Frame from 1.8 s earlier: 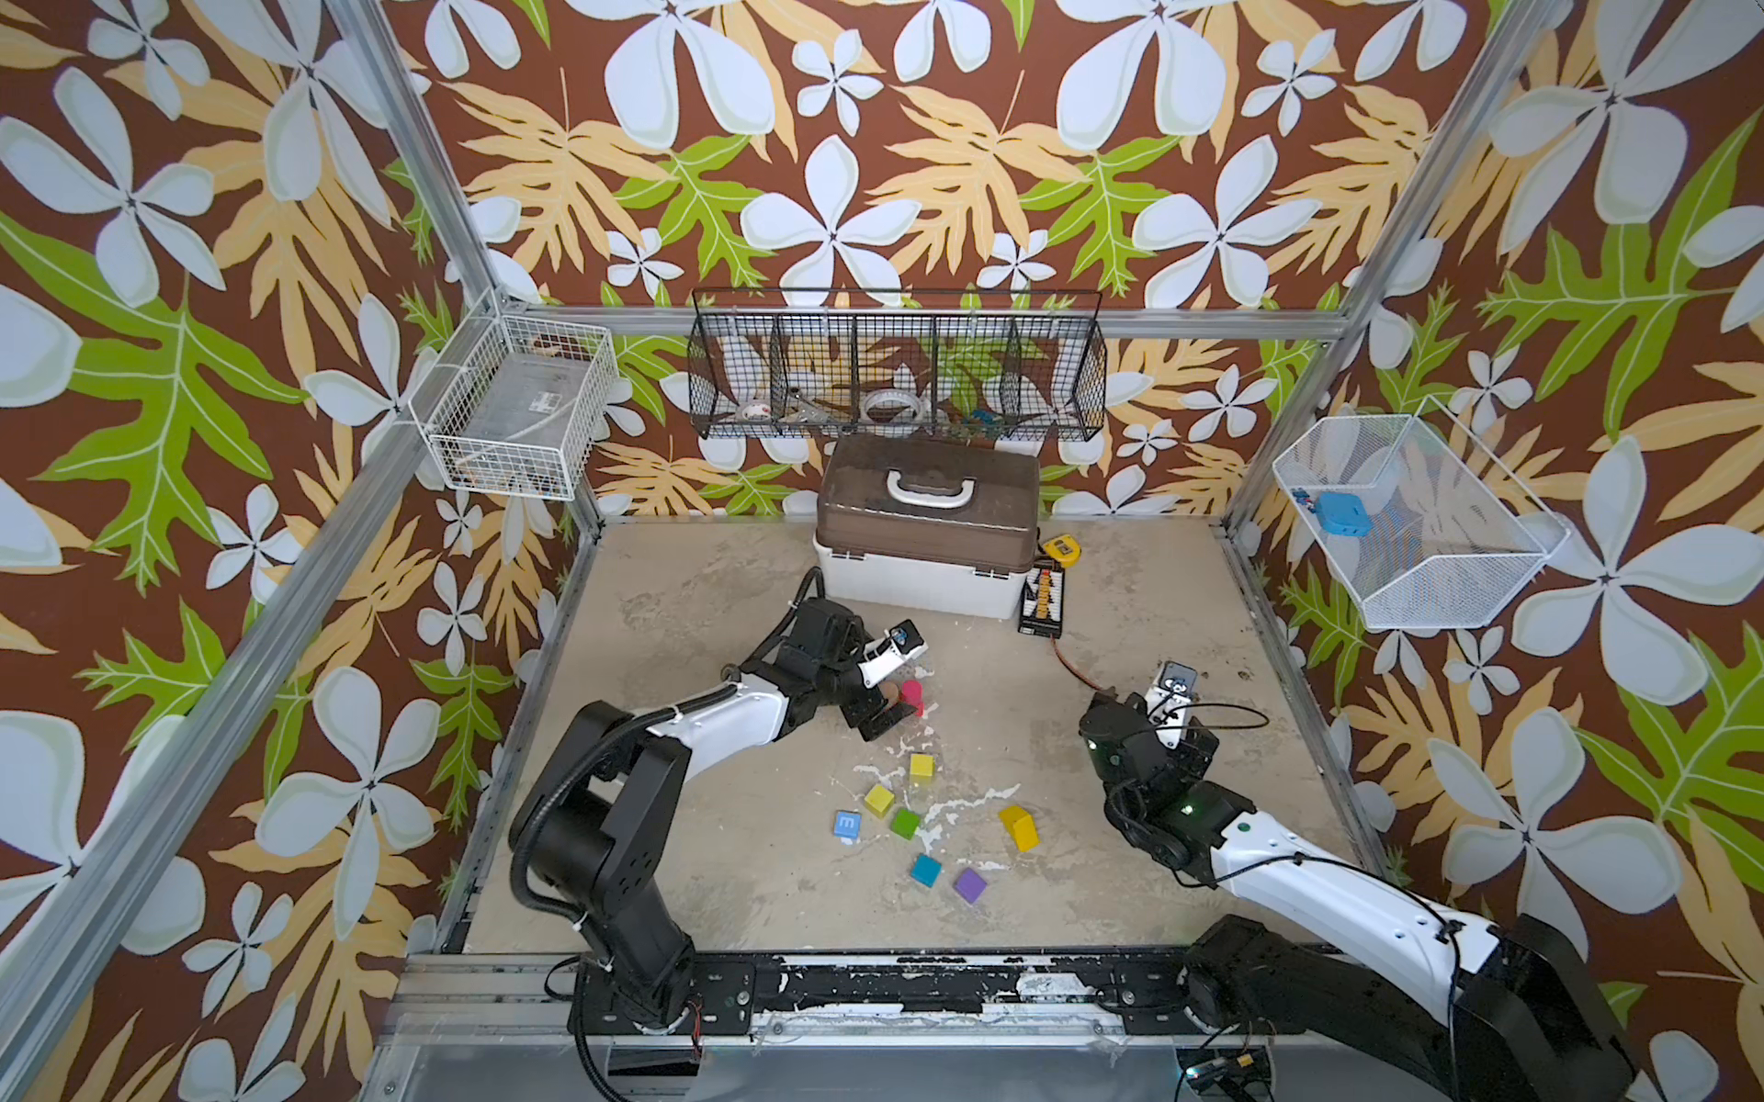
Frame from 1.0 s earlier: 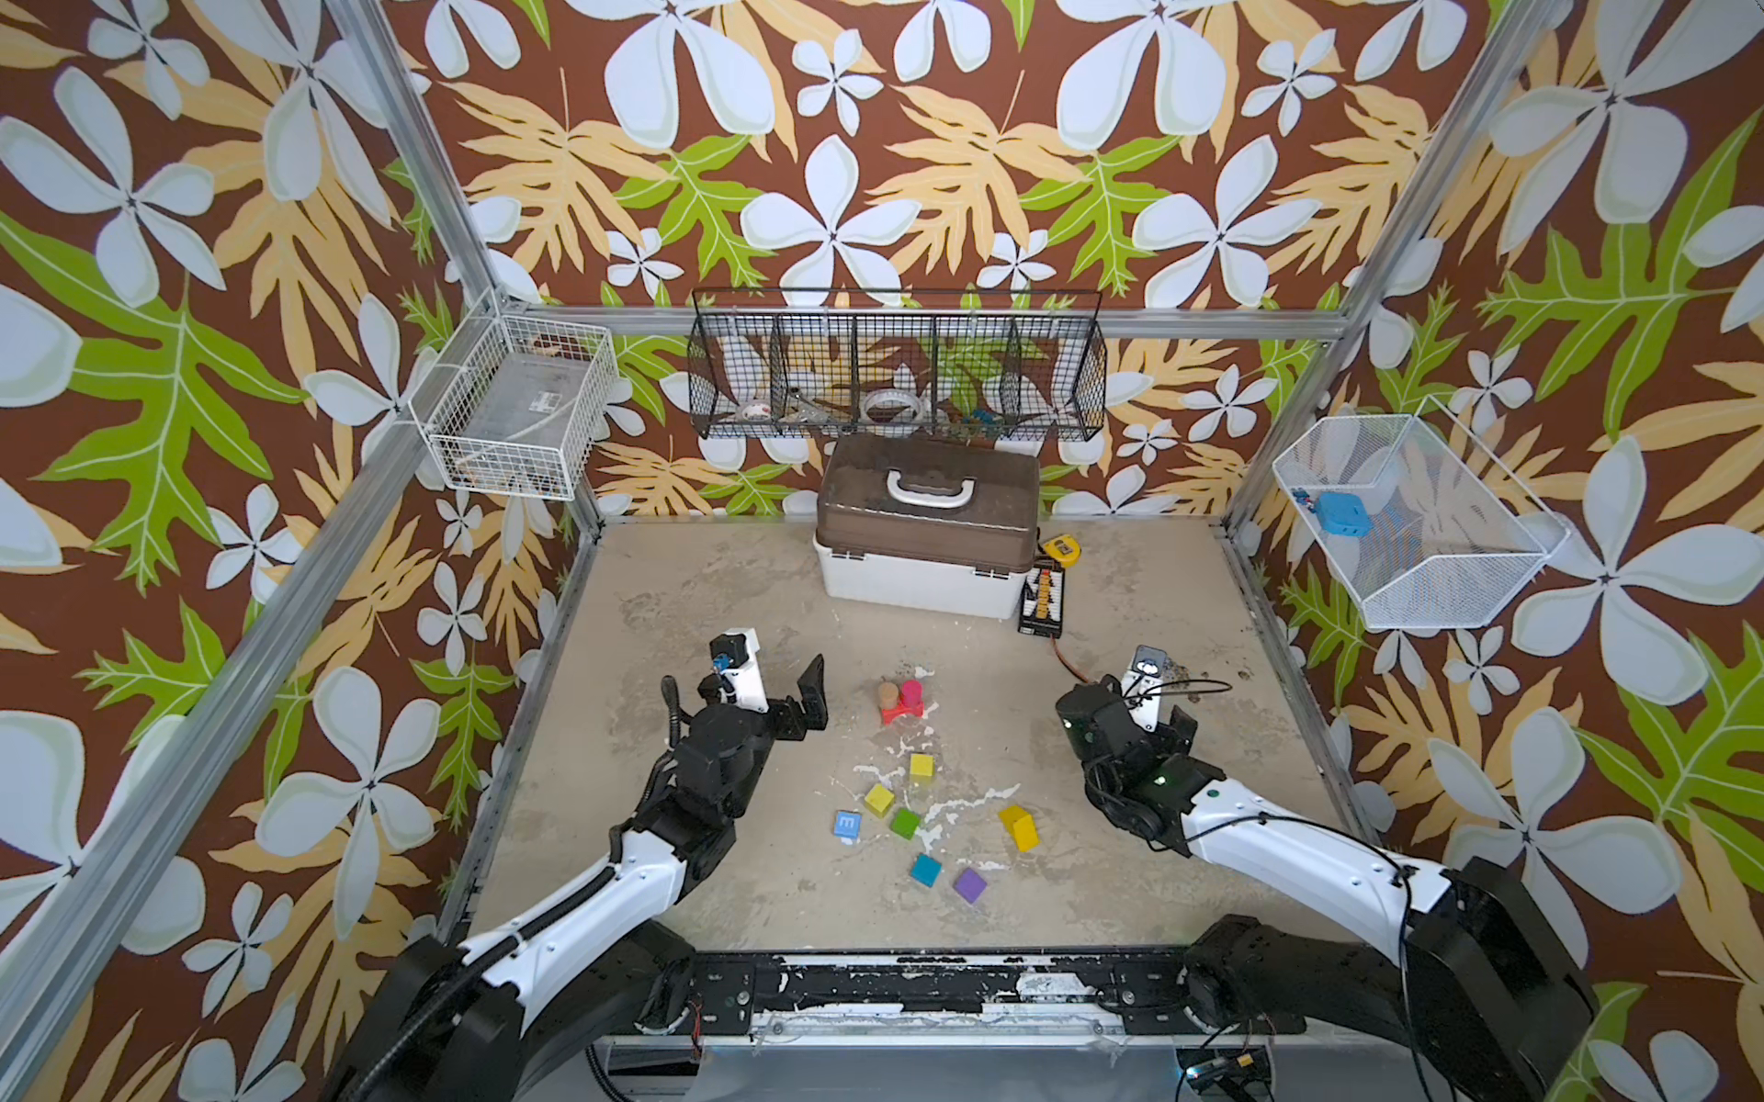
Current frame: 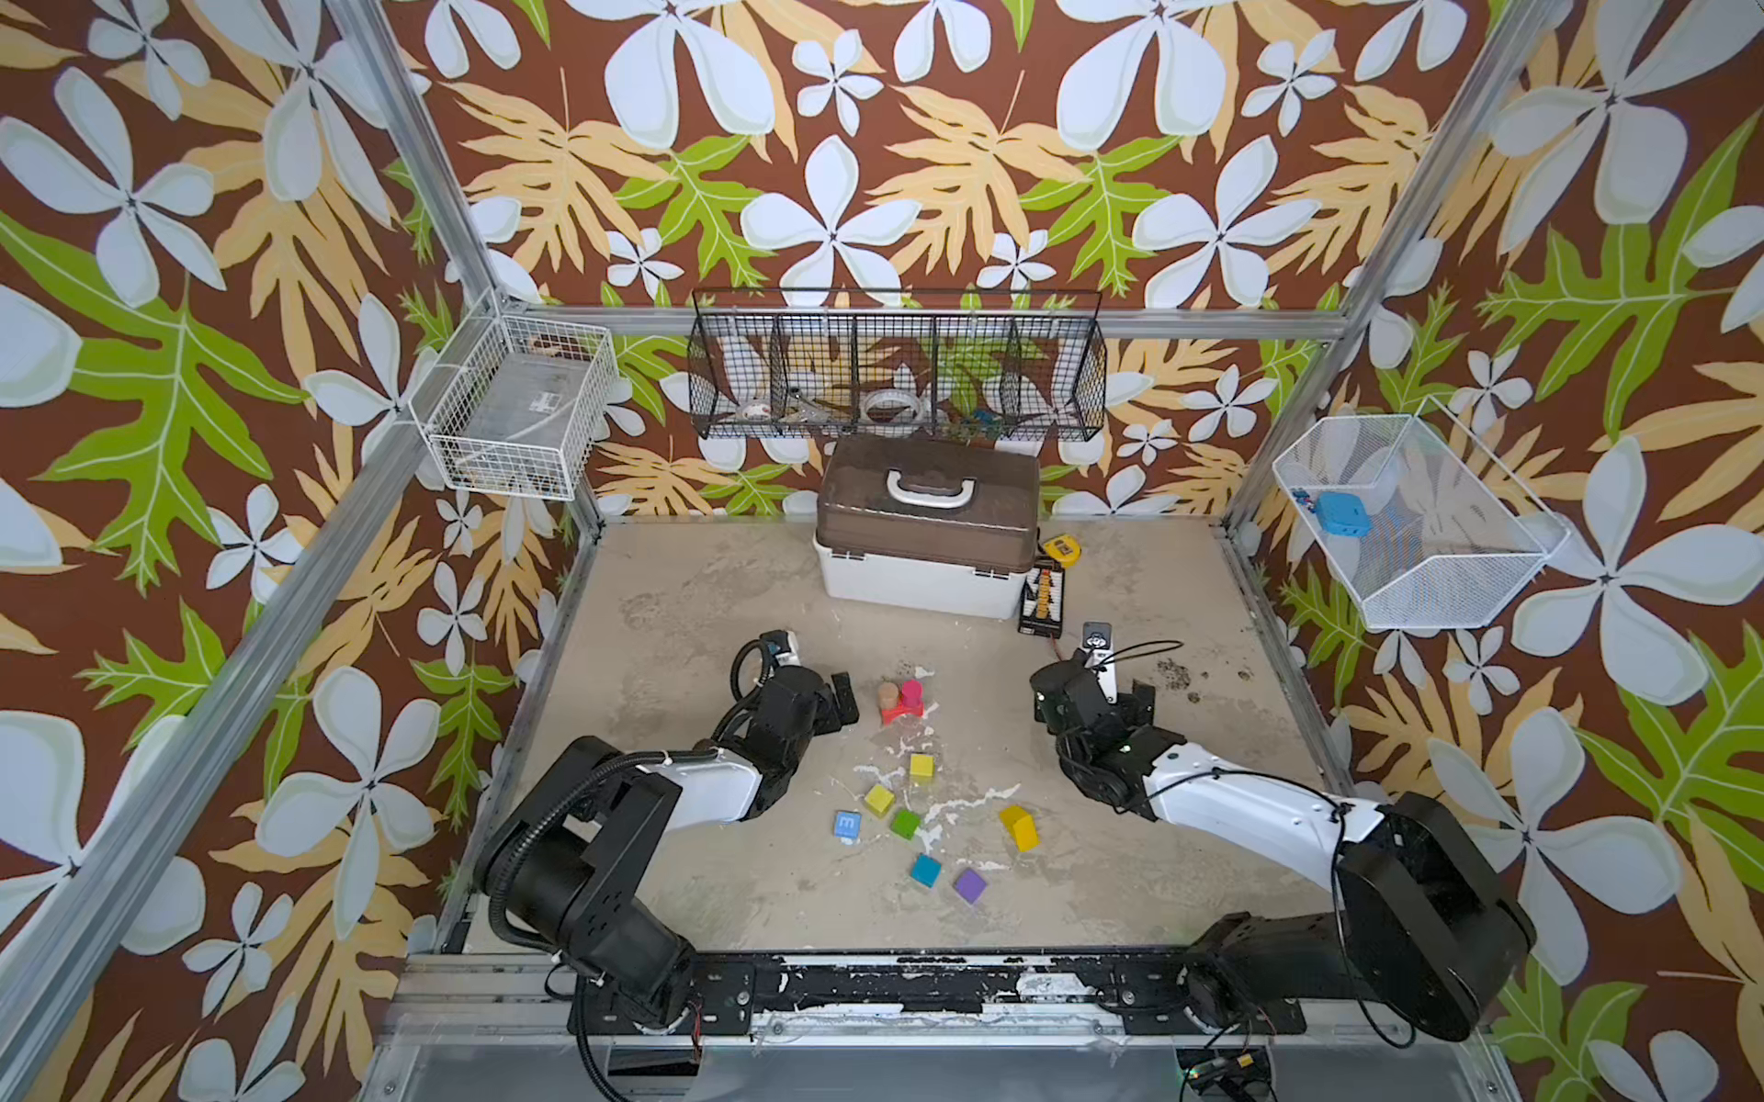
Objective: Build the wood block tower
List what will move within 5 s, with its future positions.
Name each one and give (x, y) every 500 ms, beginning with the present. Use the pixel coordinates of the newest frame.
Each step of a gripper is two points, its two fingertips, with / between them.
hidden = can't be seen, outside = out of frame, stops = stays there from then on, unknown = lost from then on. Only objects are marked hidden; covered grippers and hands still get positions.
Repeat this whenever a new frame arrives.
robot's left gripper: (787, 690)/(847, 677) (815, 692)/(875, 685) (820, 690)/(879, 684) (809, 690)/(870, 682) (808, 691)/(869, 684) (809, 692)/(870, 685) (810, 691)/(871, 684) (814, 691)/(874, 685) (817, 691)/(878, 685) (807, 678)/(869, 670) (739, 709)/(808, 699)
robot's right gripper: (1057, 677)/(1129, 684) (1055, 666)/(1119, 672) (1056, 666)/(1119, 672) (1020, 669)/(1080, 668) (958, 684)/(1010, 673) (936, 689)/(985, 676) (922, 689)/(970, 675) (925, 688)/(972, 675) (925, 688)/(972, 675) (944, 679)/(996, 670) (961, 729)/(1013, 722)

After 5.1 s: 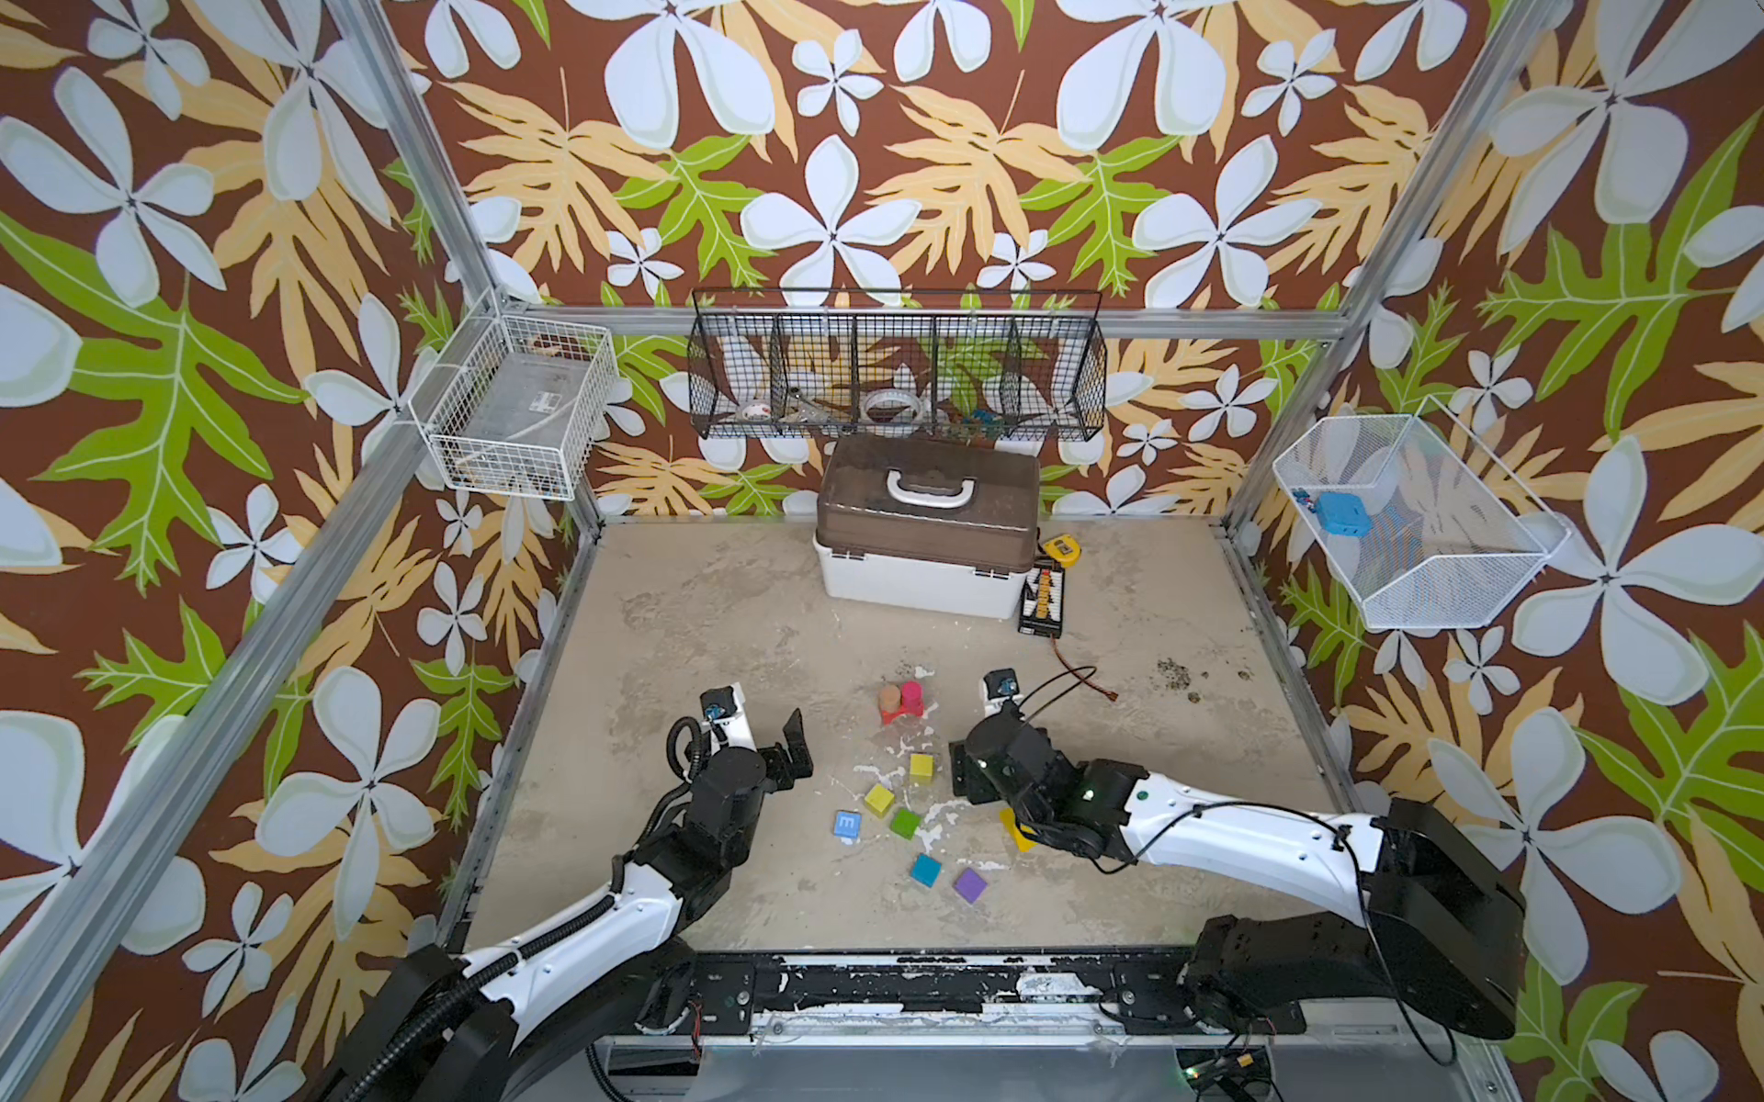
robot's left gripper: (730, 723)/(799, 713) (706, 722)/(776, 709) (709, 725)/(779, 714) (713, 724)/(783, 714) (715, 723)/(786, 714) (746, 723)/(814, 730) (768, 722)/(833, 739) stops
robot's right gripper: (951, 747)/(1005, 738) (924, 773)/(981, 765) (904, 766)/(961, 760) (902, 761)/(947, 758) (909, 763)/(934, 760) (919, 754)/(934, 753) (930, 675)/(946, 673) (902, 675)/(917, 670) stops

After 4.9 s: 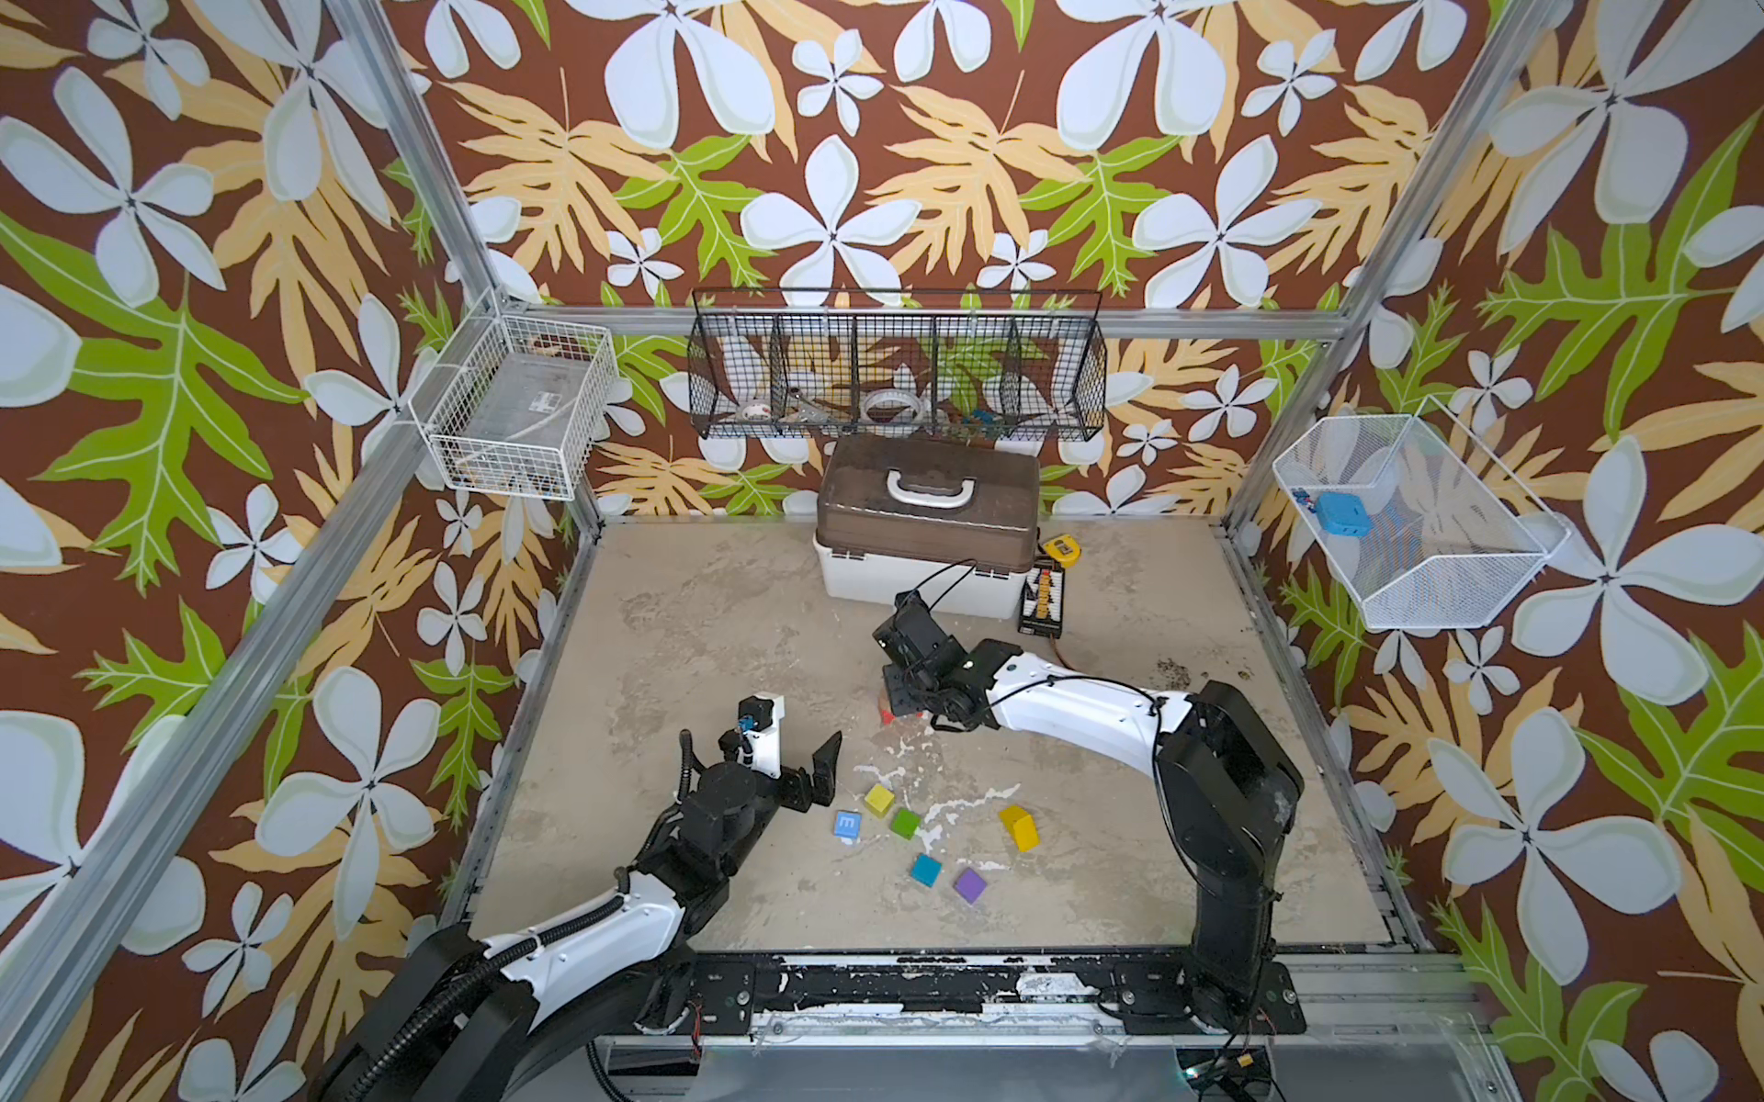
robot's right gripper: (902, 678)/(917, 675) (901, 678)/(916, 675) (900, 678)/(915, 675) (895, 680)/(920, 675) (898, 680)/(918, 675) (901, 682)/(921, 678) (898, 680)/(918, 676) (898, 679)/(919, 676) (899, 679)/(921, 675) (897, 681)/(926, 676) (916, 663)/(958, 657)

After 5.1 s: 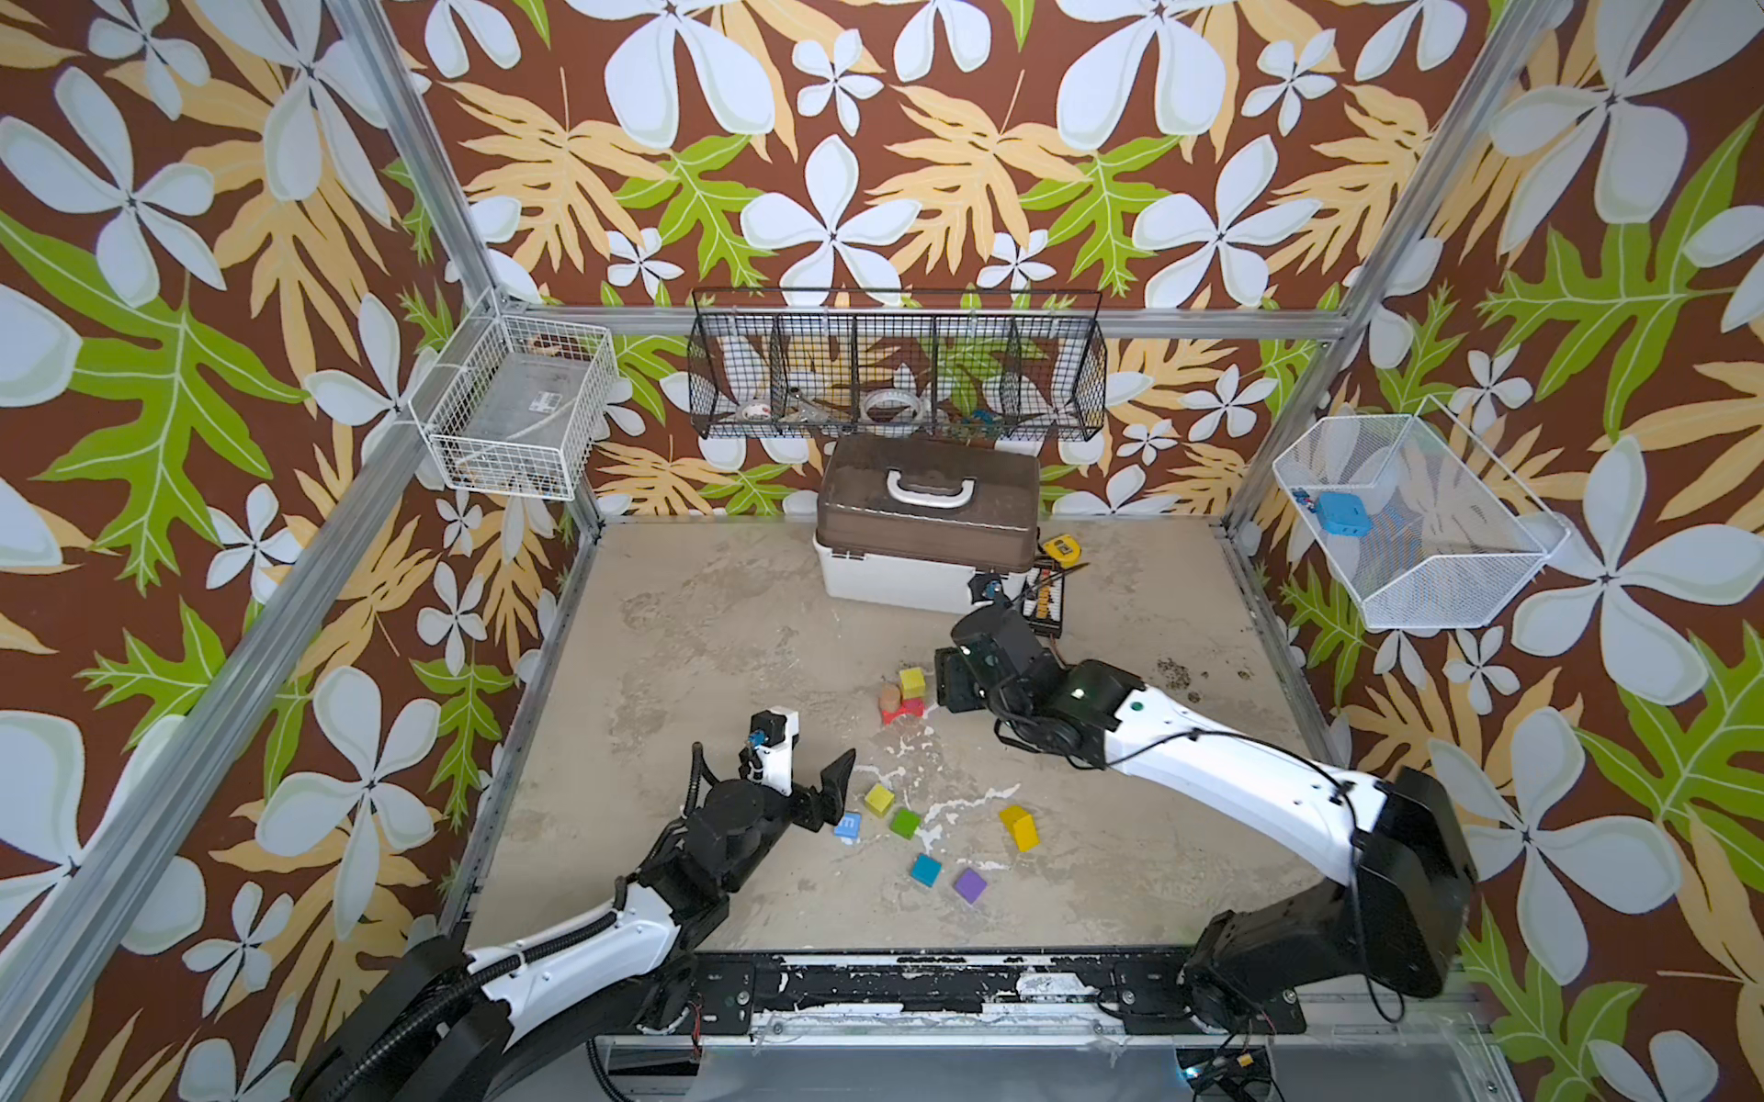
yellow wood cube: (879, 799) (879, 799) (879, 799) (879, 799) (884, 799) (882, 763) (879, 682) (869, 671) (869, 679) stops
robot's left gripper: (799, 735)/(854, 754) (838, 806)/(885, 833) (847, 794)/(891, 815) (856, 793)/(890, 812) (870, 797)/(894, 813) (876, 778)/(895, 790) (872, 677)/(894, 687) (859, 650)/(876, 668) (862, 671)/(873, 692) stops
robot's right gripper: (936, 661)/(984, 655) (1090, 670)/(1149, 689) (1122, 682)/(1187, 710) (1116, 674)/(1177, 699) stops

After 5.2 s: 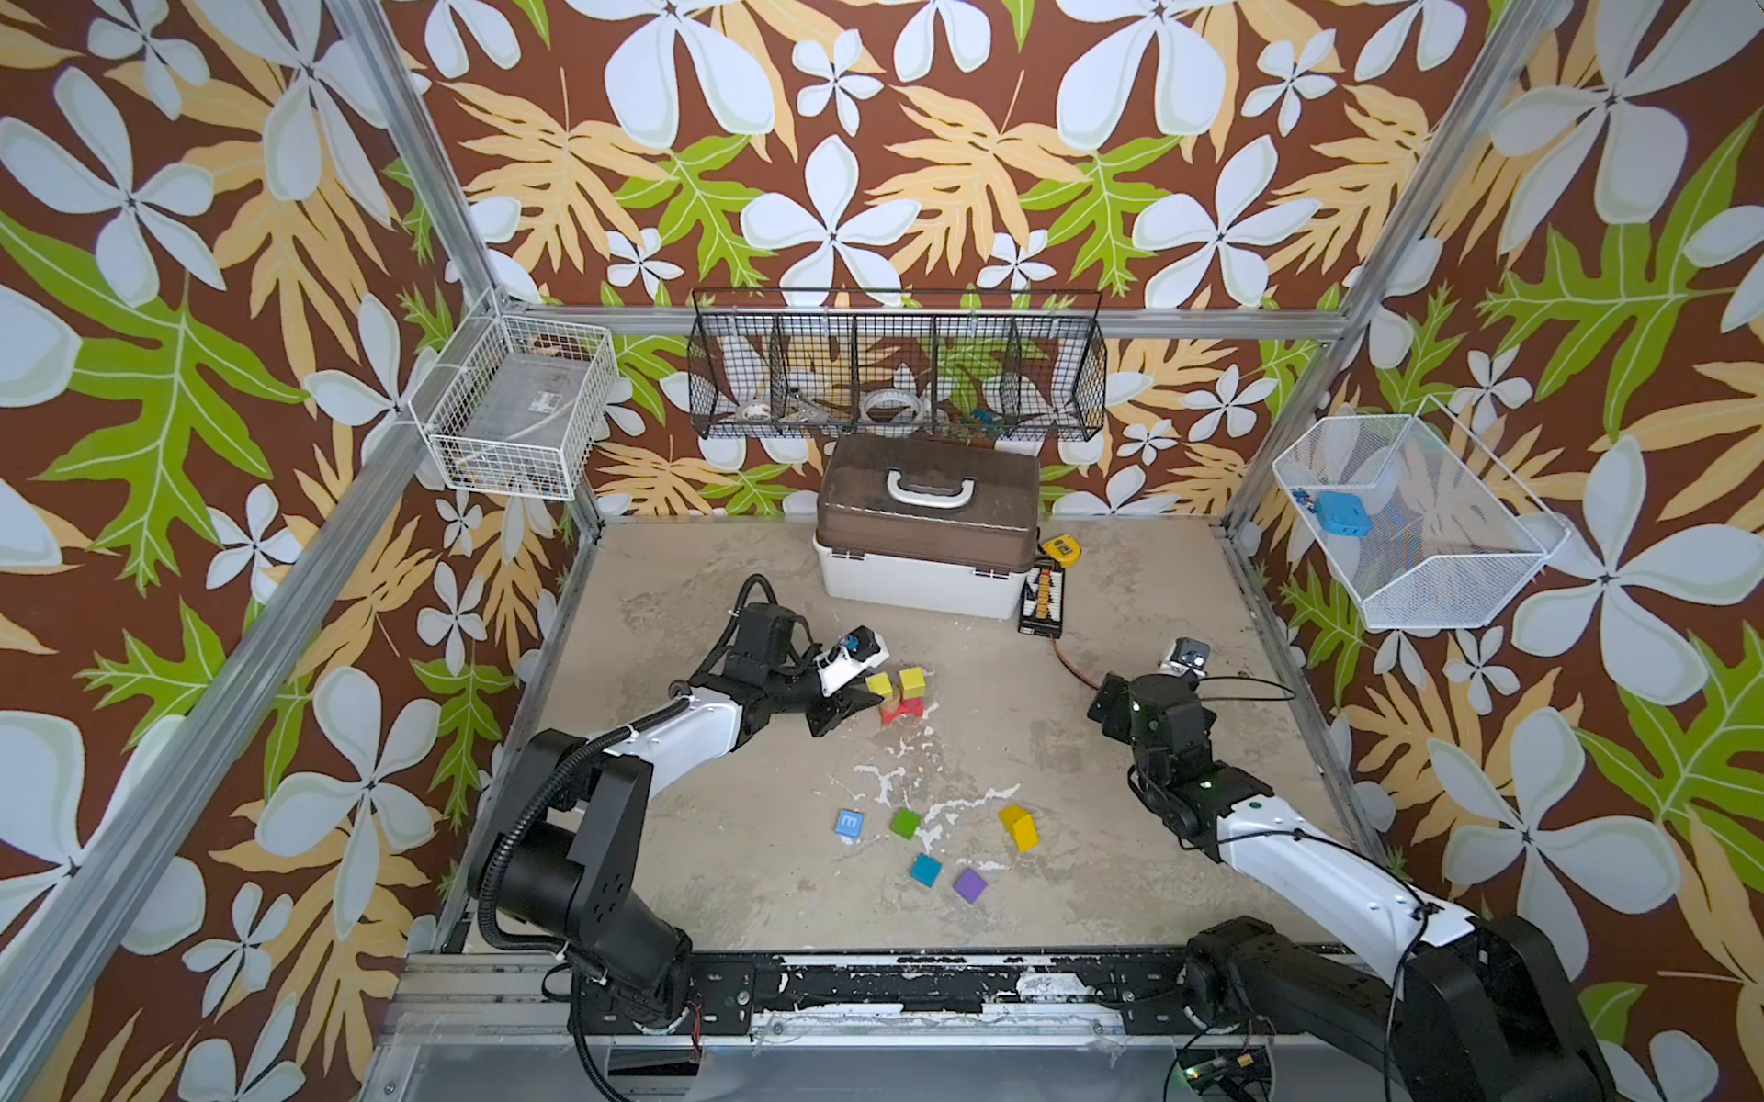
robot's left gripper: (874, 679)/(881, 698) (877, 678)/(885, 697) (882, 679)/(889, 697) (887, 679)/(893, 696) (887, 681)/(894, 698) (887, 679)/(894, 696) (881, 662)/(902, 717) (866, 639)/(897, 698) (709, 695)/(779, 697) stops
robot's right gripper: (1110, 677)/(1174, 701) (1109, 677)/(1174, 701) (1108, 677)/(1172, 700) (1108, 677)/(1172, 700) (1108, 677)/(1172, 700) (1107, 677)/(1171, 700) (1107, 677)/(1171, 700) (1107, 677)/(1171, 699) (1106, 677)/(1168, 699) (1113, 677)/(1175, 701) (1025, 741)/(1074, 748)

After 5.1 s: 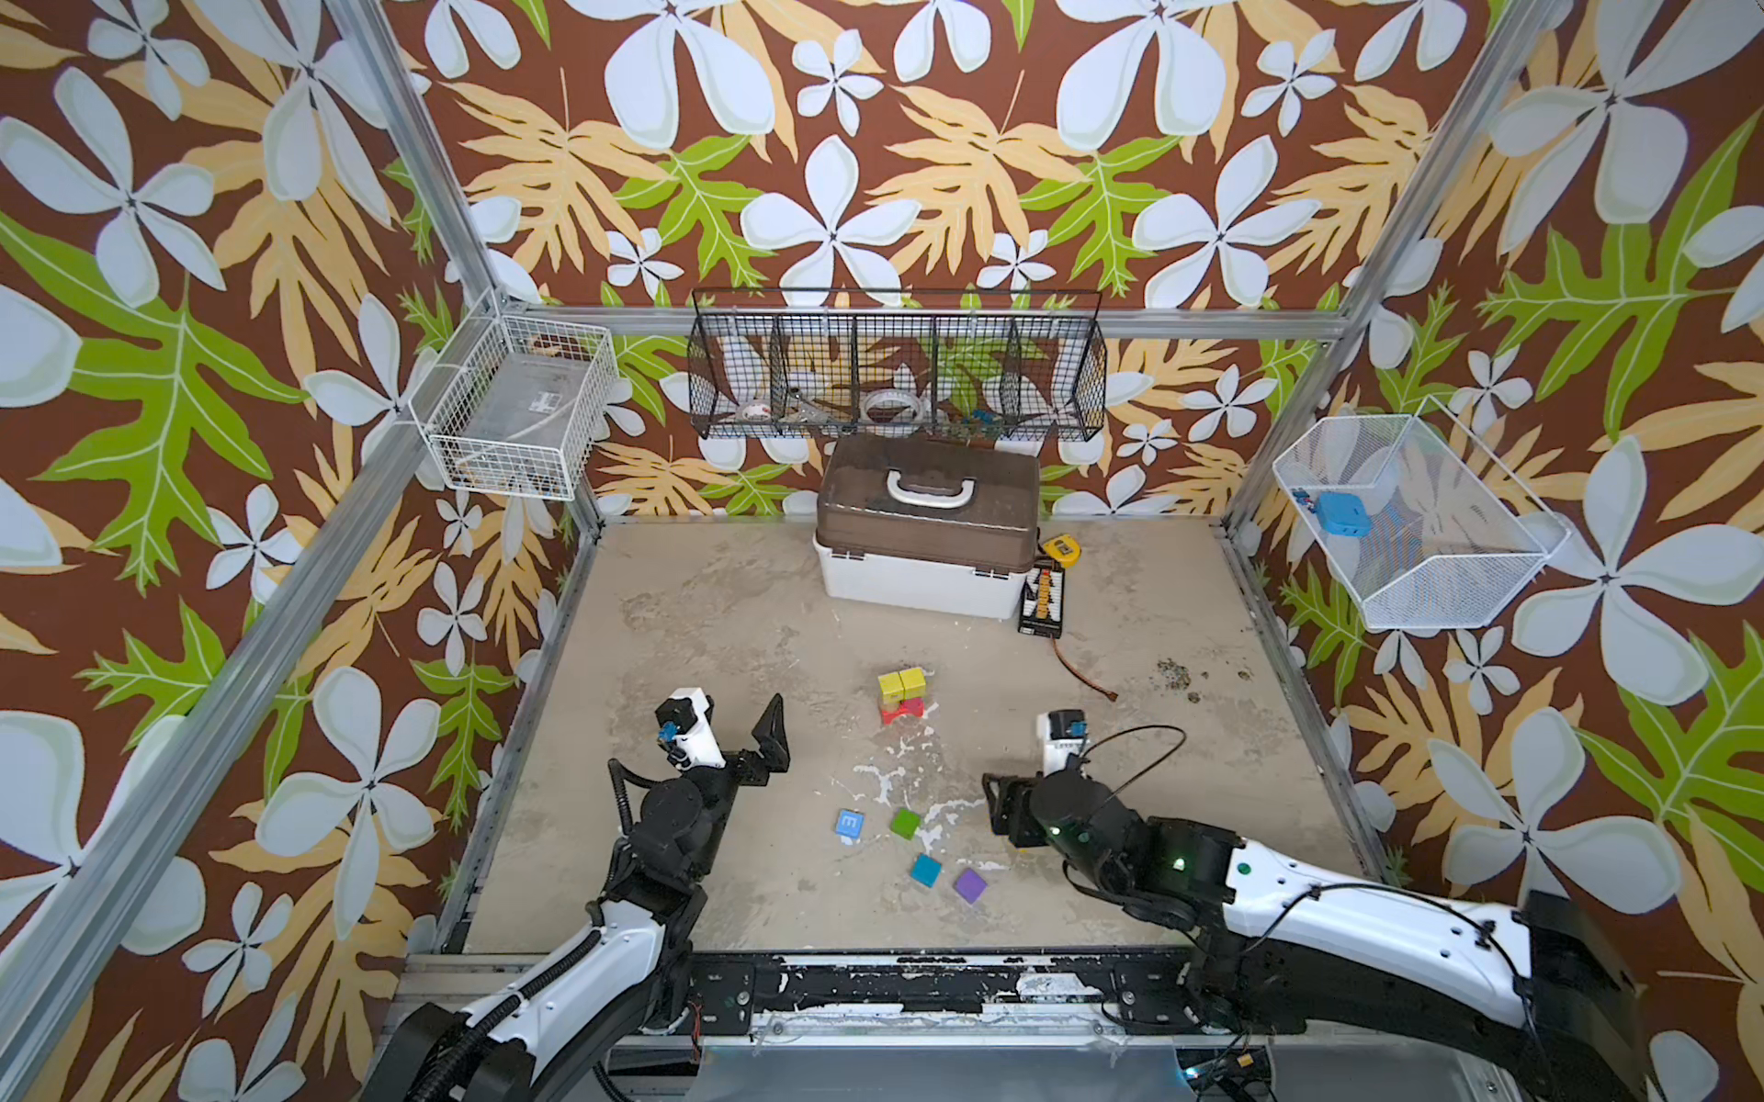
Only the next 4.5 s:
robot's left gripper: (711, 699)/(778, 698) (713, 702)/(780, 701) (719, 705)/(785, 706) (721, 705)/(788, 706) (723, 704)/(789, 706) (724, 704)/(790, 705) (724, 702)/(791, 704) (739, 705)/(804, 716) (789, 704)/(846, 731) (792, 704)/(848, 732)
robot's right gripper: (984, 778)/(1033, 777) (929, 854)/(983, 834) (940, 874)/(990, 844) (940, 890)/(980, 863) (940, 890)/(972, 869) (953, 898)/(986, 876) (956, 887)/(985, 871) (957, 869)/(976, 860) (942, 739)/(961, 735) (917, 669)/(935, 666)

